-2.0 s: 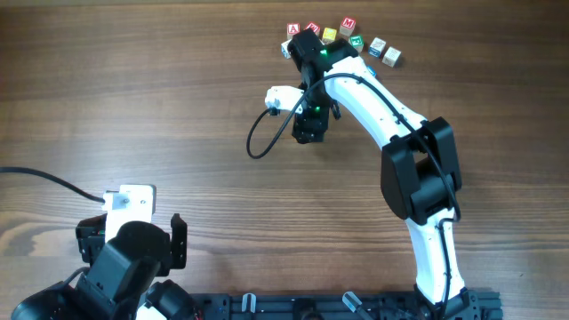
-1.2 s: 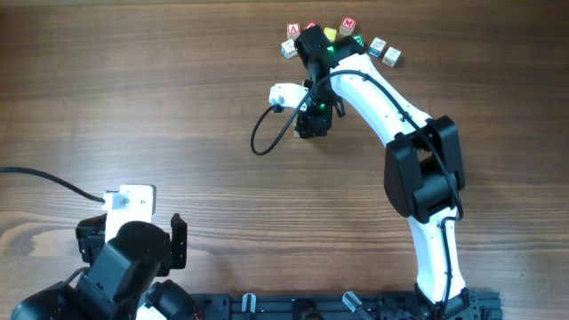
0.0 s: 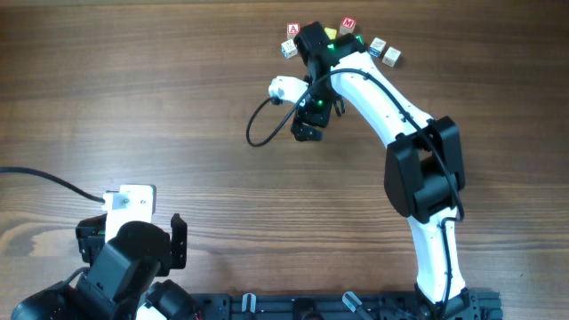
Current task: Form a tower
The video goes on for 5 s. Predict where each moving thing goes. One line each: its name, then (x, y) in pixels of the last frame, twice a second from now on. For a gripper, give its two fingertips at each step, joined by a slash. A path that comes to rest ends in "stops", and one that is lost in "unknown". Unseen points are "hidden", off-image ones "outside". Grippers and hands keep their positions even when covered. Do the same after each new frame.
robot's right gripper: (300, 139)/(308, 104) (277, 70)/(318, 84) (282, 110)/(322, 124) (280, 122)/(315, 132) (285, 124)/(305, 129) (292, 126)/(302, 128) (302, 126)/(313, 128) (296, 126)/(320, 126) (285, 123)/(325, 126) (296, 123)/(315, 126) (300, 124)/(313, 127)

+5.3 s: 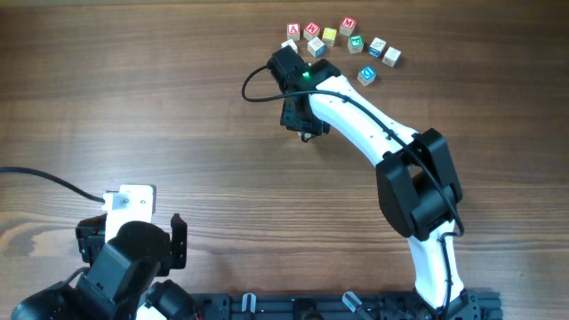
robot's right gripper: (301, 124)/(312, 126) (290, 122)/(324, 128) (290, 122)/(321, 129) (295, 123)/(315, 128) (299, 127)/(312, 130) (300, 128)/(311, 129) (301, 128)/(312, 128) (289, 129)/(321, 127) (291, 93)/(337, 93) (301, 114)/(334, 79) (312, 118)/(312, 118)

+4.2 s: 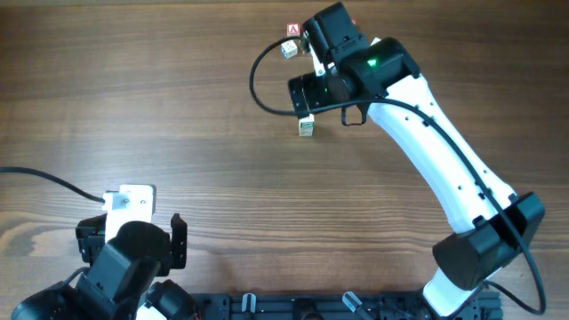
robot's right gripper: (300, 100)/(345, 84) (303, 110)/(323, 88) (306, 144)/(307, 144) (307, 140)/(307, 140) (309, 138)/(310, 138) (309, 141)/(309, 141) (302, 121)/(338, 84) (320, 31)/outside (324, 107)/(320, 58) (316, 129)/(308, 90) (312, 134)/(306, 97)

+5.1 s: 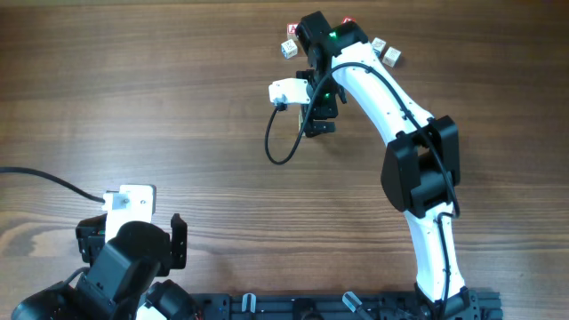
robot's right gripper: (310, 135)/(304, 99) (308, 137)/(302, 101) (312, 142)/(307, 110) (310, 136)/(307, 114) (309, 132)/(307, 117) (309, 135)/(307, 115) (309, 134)/(307, 116) (308, 136)/(304, 98) (293, 74)/(312, 23) outside/(534, 7) (466, 11)/(533, 2)

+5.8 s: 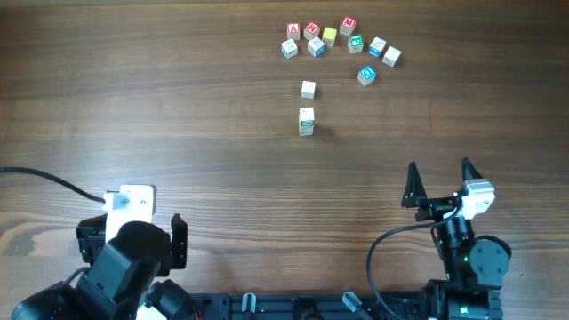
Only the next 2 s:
robot's left gripper: (115, 215)/(176, 218) (115, 215)/(176, 218) (132, 193)/(183, 183) (141, 174)/(187, 167) (144, 173)/(191, 168)

